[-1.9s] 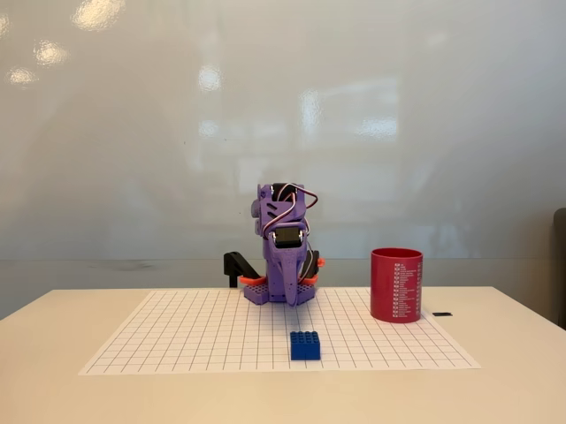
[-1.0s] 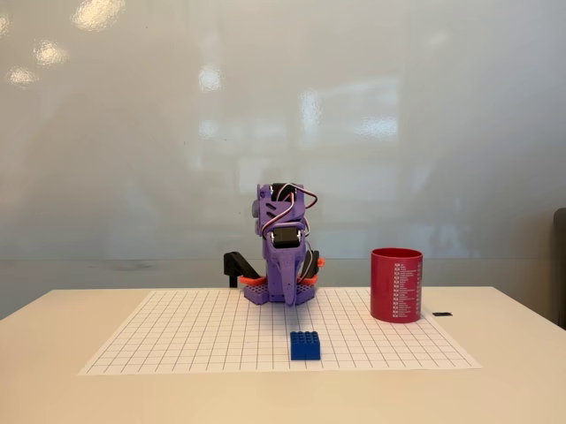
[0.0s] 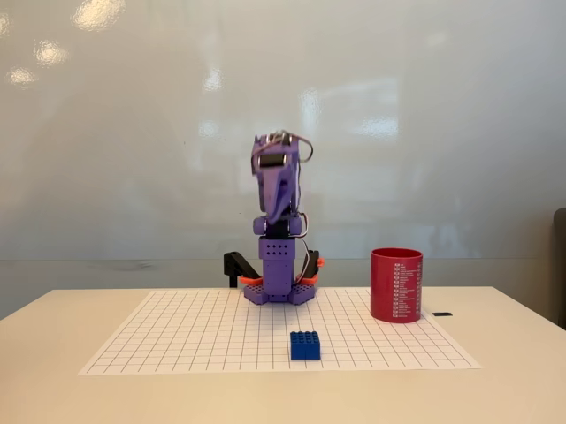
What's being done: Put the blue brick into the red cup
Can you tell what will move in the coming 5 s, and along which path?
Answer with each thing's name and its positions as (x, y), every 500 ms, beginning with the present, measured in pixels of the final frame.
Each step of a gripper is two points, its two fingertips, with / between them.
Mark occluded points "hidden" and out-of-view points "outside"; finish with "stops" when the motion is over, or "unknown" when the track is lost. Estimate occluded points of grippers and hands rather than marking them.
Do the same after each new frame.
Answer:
gripper: (273, 220)/(273, 220) (288, 159)/(288, 159) (329, 262)/(329, 262) (316, 299)/(316, 299) (309, 320)/(309, 320) (303, 319)/(300, 325) (305, 315)/(300, 351) (298, 327)/(299, 349) (294, 326)/(291, 353) (307, 339)/(308, 365) (308, 341)/(310, 351)

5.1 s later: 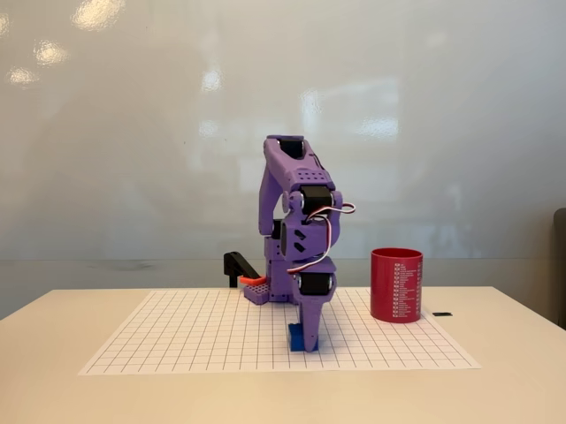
blue brick: (303, 337) (287, 208) (371, 170) (378, 212) (402, 238) hidden hidden hidden hidden hidden hidden
gripper: (306, 340)/(308, 350) (291, 226)/(293, 220) (373, 184)/(385, 173) (375, 221)/(390, 216) (395, 247)/(413, 244) (388, 245)/(438, 243) (391, 244)/(441, 241) (392, 246)/(392, 246) (420, 270)/(420, 270) (244, 186)/(244, 186) (275, 118)/(275, 118)

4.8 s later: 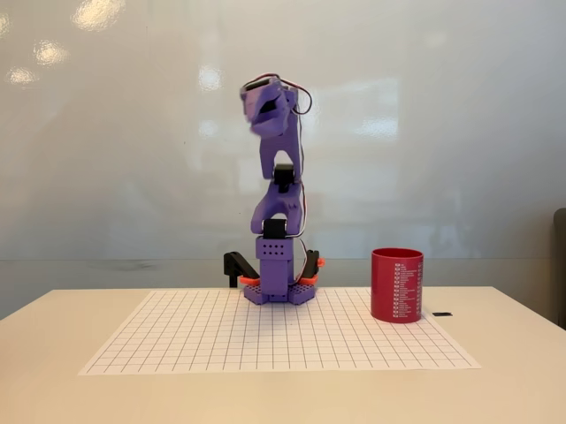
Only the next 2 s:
gripper: (256, 124)/(256, 124) (287, 144)/(287, 144) (300, 280)/(300, 280) (296, 310)/(296, 310) (296, 310)/(296, 310)

